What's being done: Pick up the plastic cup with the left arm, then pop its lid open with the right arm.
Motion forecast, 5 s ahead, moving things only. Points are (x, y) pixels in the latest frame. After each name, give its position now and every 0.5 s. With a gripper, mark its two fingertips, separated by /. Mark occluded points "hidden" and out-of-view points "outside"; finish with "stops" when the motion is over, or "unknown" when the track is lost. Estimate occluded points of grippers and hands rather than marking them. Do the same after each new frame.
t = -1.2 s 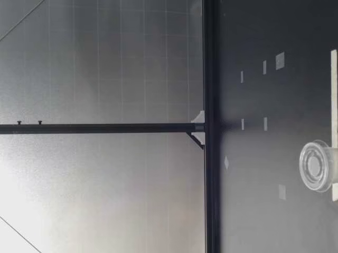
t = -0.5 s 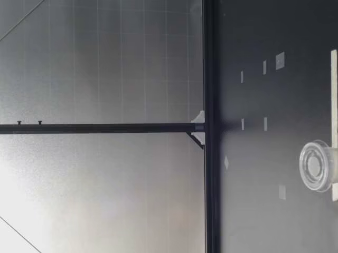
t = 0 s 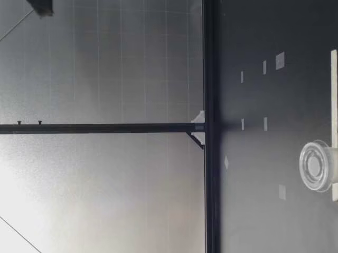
clear plastic cup with lid: (320, 166) (320, 166) (320, 166) (320, 166) (320, 166) (320, 166) (319, 164) (322, 163) (323, 160) (282, 154) (186, 161)
left gripper: (41, 16)/(51, 15) (114, 56)/(122, 53) (187, 96)/(193, 92) (236, 126)/(243, 121) (272, 143)/(278, 138) (292, 150)/(296, 145) (308, 148)/(312, 143) (320, 145)/(324, 140) (321, 145)/(325, 139) (271, 127)/(280, 120) (168, 112)/(198, 109)
right gripper: outside outside (252, 207)/(269, 219) (299, 203)/(320, 212) (317, 192)/(336, 197) (323, 185)/(337, 189) (319, 176)/(337, 178) (323, 169)/(337, 174) (324, 165)/(337, 169) (285, 161)/(300, 162) (194, 165)/(209, 165)

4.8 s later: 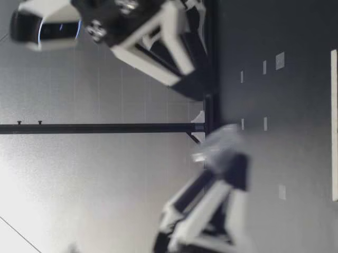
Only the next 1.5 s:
clear plastic cup with lid: (221, 149) (134, 180) (152, 179) (156, 179)
left gripper: (200, 100)/(215, 92) (120, 130)/(172, 136) (41, 131)/(59, 130) (26, 108)/(55, 124)
right gripper: (226, 157)/(243, 155) (147, 176)/(157, 179) (165, 171)/(176, 174) (170, 169)/(181, 173)

